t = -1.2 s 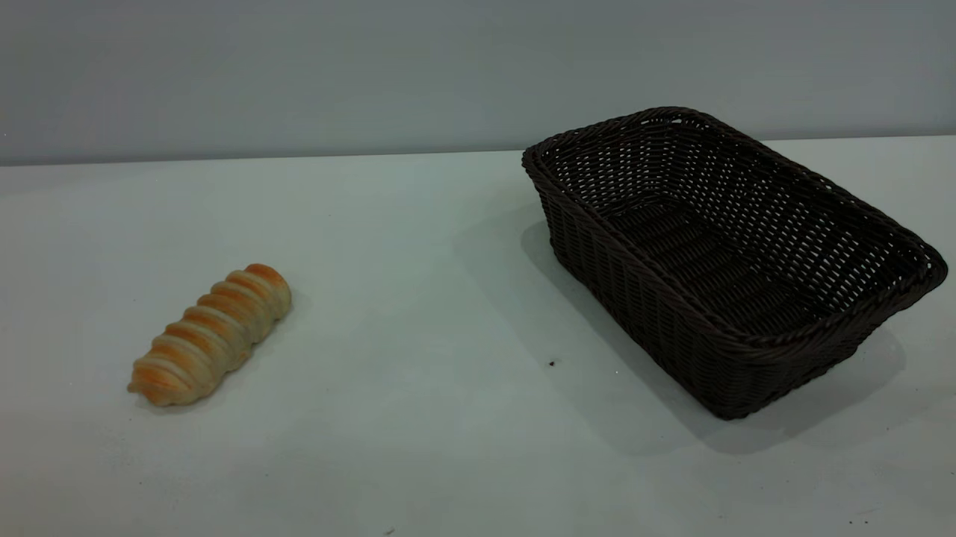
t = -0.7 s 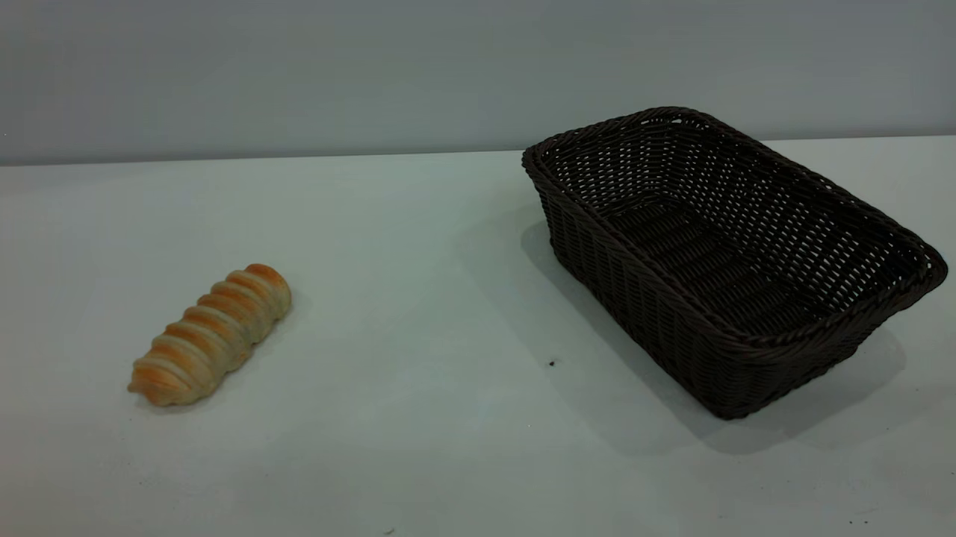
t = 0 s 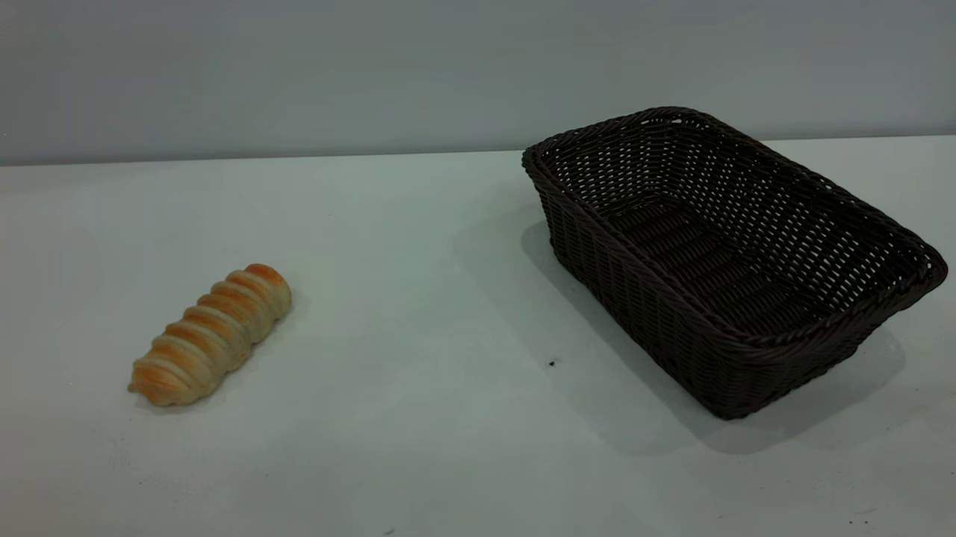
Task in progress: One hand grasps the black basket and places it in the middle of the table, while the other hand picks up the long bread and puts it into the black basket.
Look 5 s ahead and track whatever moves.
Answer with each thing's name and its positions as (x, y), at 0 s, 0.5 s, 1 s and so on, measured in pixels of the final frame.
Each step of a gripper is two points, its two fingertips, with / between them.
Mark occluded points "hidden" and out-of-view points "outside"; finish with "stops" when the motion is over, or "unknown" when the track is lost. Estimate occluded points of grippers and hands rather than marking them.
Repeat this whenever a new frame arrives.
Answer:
black wicker basket: (729, 260) (729, 260) (729, 260) (729, 260) (729, 260) (704, 256) (568, 265) (517, 282) stops
robot's left gripper: outside outside outside outside outside outside outside outside (73, 232)/(141, 234) (195, 312)/(248, 320) (213, 333)/(221, 335)
robot's right gripper: outside outside outside (866, 289)/(946, 345) (808, 292)/(871, 347) (816, 340)/(824, 350) (693, 278)/(703, 282) (668, 282)/(694, 286) (698, 108)/(749, 116) outside outside

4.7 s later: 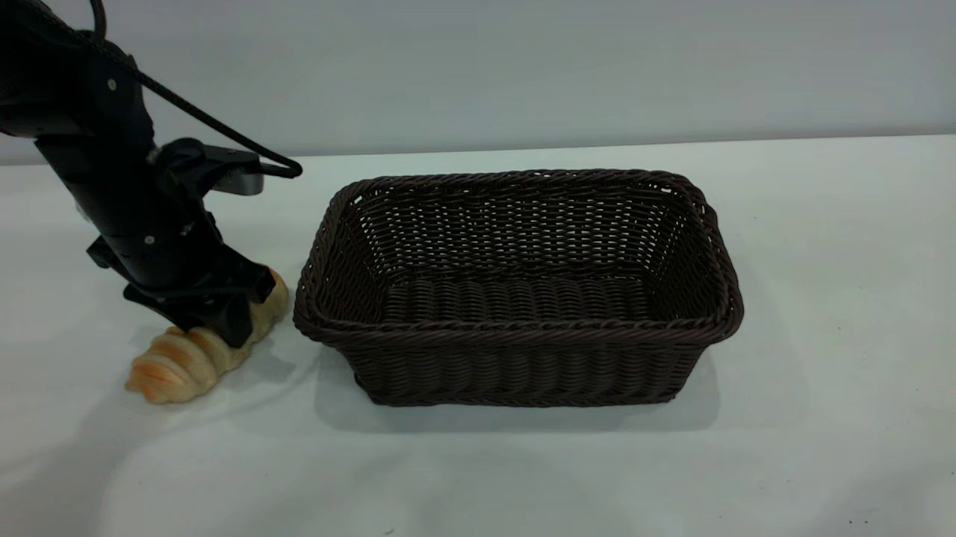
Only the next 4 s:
long ridged bread: (211, 334) (200, 313) (335, 165) (475, 267) (484, 288) stops
robot's left gripper: (202, 329)/(242, 339) (201, 303)/(207, 306) (297, 105)/(303, 107) (487, 266)/(493, 269) (434, 152)/(492, 189) outside outside outside outside

